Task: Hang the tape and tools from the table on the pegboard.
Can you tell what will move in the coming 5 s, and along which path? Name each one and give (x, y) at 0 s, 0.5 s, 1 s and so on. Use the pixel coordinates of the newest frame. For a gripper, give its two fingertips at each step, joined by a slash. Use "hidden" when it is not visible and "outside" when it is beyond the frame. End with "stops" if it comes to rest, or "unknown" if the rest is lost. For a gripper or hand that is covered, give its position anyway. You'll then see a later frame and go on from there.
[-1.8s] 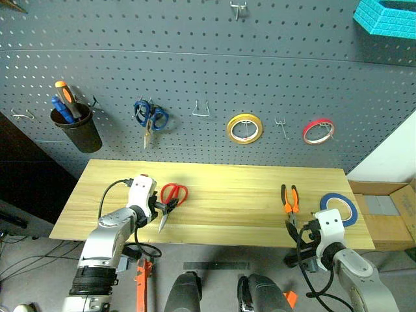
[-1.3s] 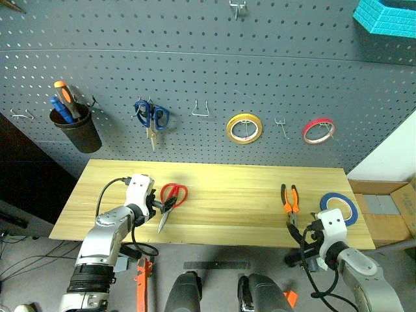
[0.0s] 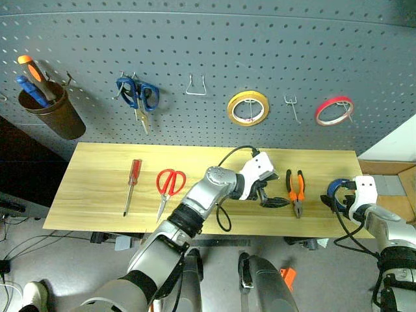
blue tape roll: (346, 194) (343, 192) (336, 193) (292, 148) (282, 140) (278, 134) (273, 125) (277, 118) (281, 114) (283, 112) (295, 120)
orange and black pliers: (296, 193) (294, 190) (292, 190) (287, 196) (285, 200) (285, 197) (285, 192) (288, 190) (292, 188) (273, 181) (221, 114)
red-handled scissors: (168, 190) (166, 190) (164, 192) (164, 196) (165, 199) (166, 197) (167, 194) (165, 193) (162, 191) (162, 190) (173, 188)
red-handled screwdriver: (133, 185) (129, 185) (127, 188) (130, 192) (133, 194) (133, 193) (133, 190) (130, 189) (126, 187) (125, 186) (137, 180)
left gripper: (280, 177)/(291, 202) (286, 177)/(297, 203) (268, 175)/(279, 200) (233, 173)/(249, 189) (230, 163)/(248, 176) (231, 172)/(249, 187) (232, 186)/(250, 204) (227, 192)/(246, 210) (224, 194)/(244, 211) (205, 196)/(223, 208) (172, 177)/(192, 182)
right gripper: (320, 196)/(344, 189) (323, 194)/(338, 191) (321, 203)/(328, 199) (272, 167)/(281, 161) (265, 156)/(272, 150) (268, 169)/(279, 160) (270, 186)/(287, 172) (277, 190)/(296, 177) (282, 184)/(300, 176) (264, 181)/(280, 171) (210, 124)/(233, 106)

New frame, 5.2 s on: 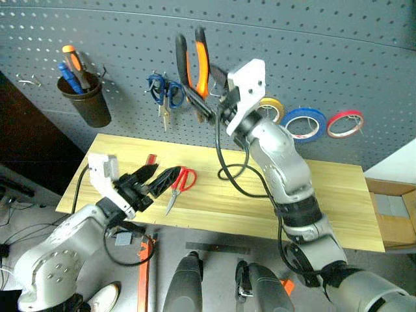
blue tape roll: (303, 125) (306, 128) (302, 127) (302, 127) (303, 127) (294, 124) (289, 117) (285, 110) (289, 110) (288, 110) (285, 110)
orange and black pliers: (195, 73) (202, 54) (208, 57) (222, 72) (226, 76) (213, 81) (200, 77) (189, 69) stops
red-handled scissors: (180, 187) (181, 186) (180, 186) (181, 185) (181, 185) (176, 186) (170, 185) (162, 183) (158, 178) stops
red-handled screwdriver: (146, 177) (148, 177) (147, 177) (148, 176) (148, 176) (143, 179) (137, 179) (129, 179) stops
left gripper: (159, 164)/(181, 167) (177, 140)/(201, 146) (194, 121)/(219, 129) (197, 120)/(222, 129) (196, 120)/(221, 129) (165, 163)/(193, 171) (147, 186)/(174, 193) (138, 190)/(161, 197) (136, 187)/(160, 193) (140, 184)/(167, 189) (140, 186)/(162, 189)
right gripper: (184, 86)/(210, 65) (188, 66)/(218, 46) (196, 67)/(226, 49) (209, 78)/(235, 64) (209, 97)/(238, 82) (216, 159)/(239, 138) (215, 215)/(227, 184) (209, 222)/(219, 189) (211, 215)/(222, 183) (215, 208)/(226, 177) (216, 207)/(226, 176)

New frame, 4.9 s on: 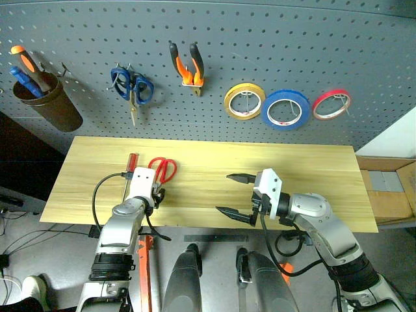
blue tape roll: (285, 110) (283, 109) (282, 109) (285, 109) (285, 115) (279, 125) (271, 130) (270, 131) (272, 126) (276, 117) (281, 111)
orange and black pliers: (189, 68) (187, 69) (185, 69) (184, 68) (192, 75) (194, 88) (193, 95) (193, 97) (190, 91) (187, 79) (185, 70)
red-handled scissors: (159, 179) (157, 179) (155, 180) (155, 181) (129, 164) (132, 134) (142, 128) (141, 121) (136, 115) (127, 106) (123, 99)
red-handled screwdriver: (129, 178) (127, 179) (127, 179) (125, 179) (129, 181) (130, 186) (131, 191) (132, 192) (130, 190) (128, 184) (127, 181)
left gripper: (138, 185)/(164, 189) (148, 189)/(155, 190) (148, 189)/(154, 190) (150, 192)/(156, 193) (128, 180)/(135, 180) (131, 152)/(138, 152) (141, 146)/(148, 146) (134, 147)/(166, 147) (126, 158)/(162, 158) (121, 163)/(150, 164) (121, 168)/(140, 170)
right gripper: (216, 207)/(226, 176) (216, 207)/(227, 176) (216, 206)/(226, 175) (217, 194)/(231, 163) (219, 151)/(244, 133) (220, 132)/(247, 115) (217, 133)/(245, 114) (215, 137)/(243, 117) (200, 152)/(227, 130) (176, 161)/(201, 137) (157, 168)/(179, 144)

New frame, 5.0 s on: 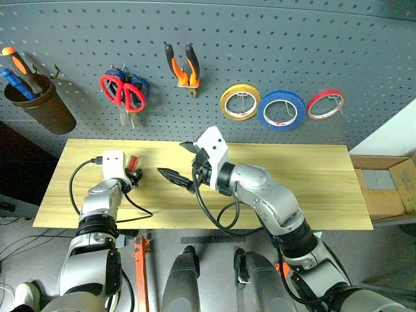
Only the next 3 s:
blue tape roll: (281, 111) (286, 112) (286, 116) (284, 118) stops
orange and black pliers: (185, 70) (190, 70) (194, 74) (197, 77) (199, 78) stops
red-handled scissors: (123, 99) (129, 98) (133, 100) (136, 101) (139, 101) (144, 101) (144, 101)
red-handled screwdriver: (127, 181) (119, 178) (82, 104) (40, 38) (40, 48) (63, 74) (75, 90)
left gripper: (121, 168)/(140, 170) (115, 168)/(126, 168) (79, 97)/(87, 94) (34, 23)/(43, 20) (28, 26)/(45, 22) (38, 52)/(76, 47) (40, 65)/(98, 57)
right gripper: (157, 168)/(179, 144) (171, 153)/(195, 129) (170, 126)/(195, 103) (167, 112)/(193, 91) (174, 114)/(200, 93) (184, 120)/(210, 98) (205, 129)/(229, 107)

